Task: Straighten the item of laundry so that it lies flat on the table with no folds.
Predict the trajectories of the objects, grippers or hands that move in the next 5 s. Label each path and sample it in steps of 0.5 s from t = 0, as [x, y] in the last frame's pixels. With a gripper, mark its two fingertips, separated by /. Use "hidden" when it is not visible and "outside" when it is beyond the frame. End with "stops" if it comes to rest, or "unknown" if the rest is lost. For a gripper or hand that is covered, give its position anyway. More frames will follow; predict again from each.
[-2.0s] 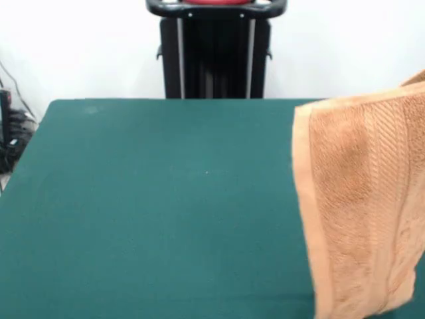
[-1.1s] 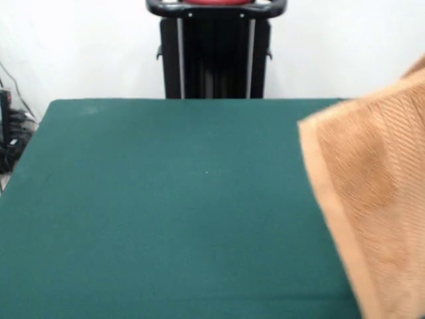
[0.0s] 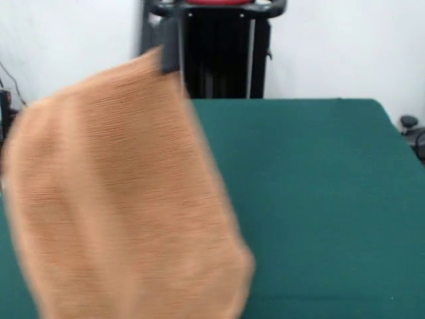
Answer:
orange towel: [120, 203] [66, 229] [103, 216] [146, 201] [160, 196] [168, 207] [177, 215] [177, 221] [158, 219] [153, 214] [162, 220]
gripper: [161, 63]/[161, 63] [71, 100]/[71, 100] [155, 104]/[155, 104] [185, 81]/[185, 81] [191, 74]/[191, 74] [204, 91]/[204, 91] [211, 103]/[211, 103] [181, 111]/[181, 111] [130, 96]/[130, 96] [126, 98]/[126, 98] [155, 107]/[126, 104]

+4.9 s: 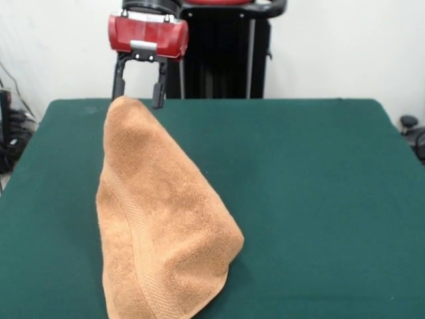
orange towel: [161, 219] [167, 224] [173, 226] [196, 226] [217, 228] stops
gripper: [153, 107]/[126, 103] [162, 115]/[134, 113] [175, 123]/[147, 122] [230, 115]/[202, 114] [359, 101]/[330, 102] outside/[414, 91] [389, 99]/[356, 98] [327, 96]/[296, 92] [285, 119]/[255, 112] [229, 126]/[203, 113] [202, 133]/[178, 118]

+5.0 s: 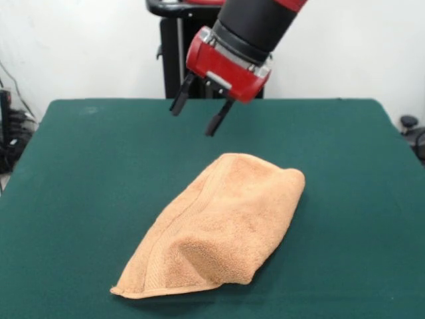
orange towel: [217, 229] [217, 229] [217, 229] [217, 229] [217, 229] [217, 229] [235, 226] [242, 225] [236, 227] stops
gripper: [202, 133]/[178, 118] [152, 159]/[128, 142] [72, 176]/[50, 159] [17, 263]/[2, 256] [18, 262]/[6, 263] [152, 271]/[135, 278] [240, 245]/[220, 257] [257, 237]/[234, 253] [253, 242]/[253, 242] [263, 235]/[263, 235] [259, 238]/[259, 238]

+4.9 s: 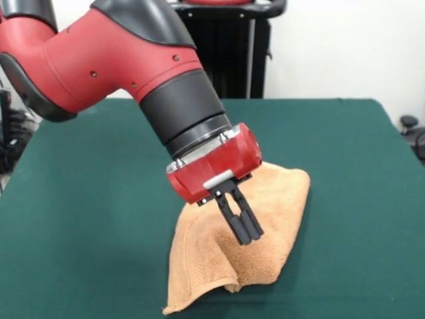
orange towel: [236, 227] [228, 228] [221, 228] [216, 228] stops
gripper: [260, 236]/[260, 236] [247, 237]/[241, 239] [238, 232]/[208, 240] [227, 233]/[198, 241] [230, 235]/[202, 243] [229, 236]/[200, 244] [223, 253]/[194, 259] [219, 252]/[190, 257] [198, 252]/[198, 252] [198, 251]/[198, 251] [201, 250]/[188, 252]

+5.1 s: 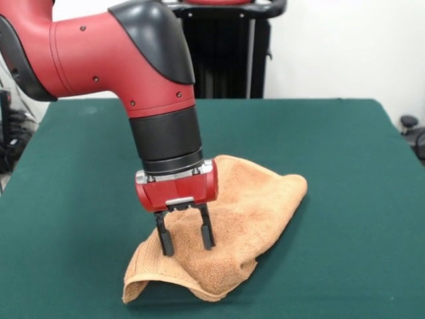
orange towel: [215, 229] [213, 229] [211, 231] [211, 235] [211, 240] stops
gripper: [208, 249]/[180, 254] [207, 251]/[178, 256] [201, 252]/[172, 256] [205, 277]/[176, 281] [203, 287]/[175, 290] [181, 295]/[181, 295] [179, 288]/[179, 288] [167, 254]/[167, 254] [149, 231]/[149, 231] [153, 226]/[135, 227] [150, 227]/[122, 228]

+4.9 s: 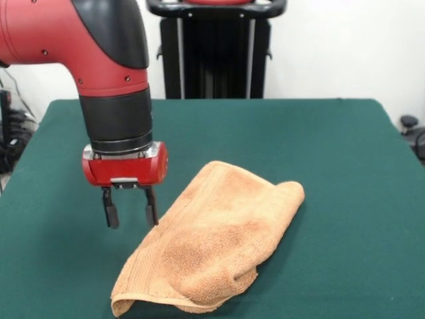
orange towel: [210, 239] [210, 239] [210, 239] [210, 239] [210, 239] [219, 241] [239, 242] [279, 244] [287, 245] [286, 244] [266, 232]
gripper: [151, 227]/[122, 227] [149, 232]/[124, 232] [148, 238]/[123, 238] [148, 239]/[123, 239] [145, 238]/[123, 240] [142, 240]/[124, 243] [205, 246]/[187, 255] [266, 246]/[259, 252] [268, 247]/[268, 247] [267, 246]/[267, 247] [239, 226]/[239, 226]

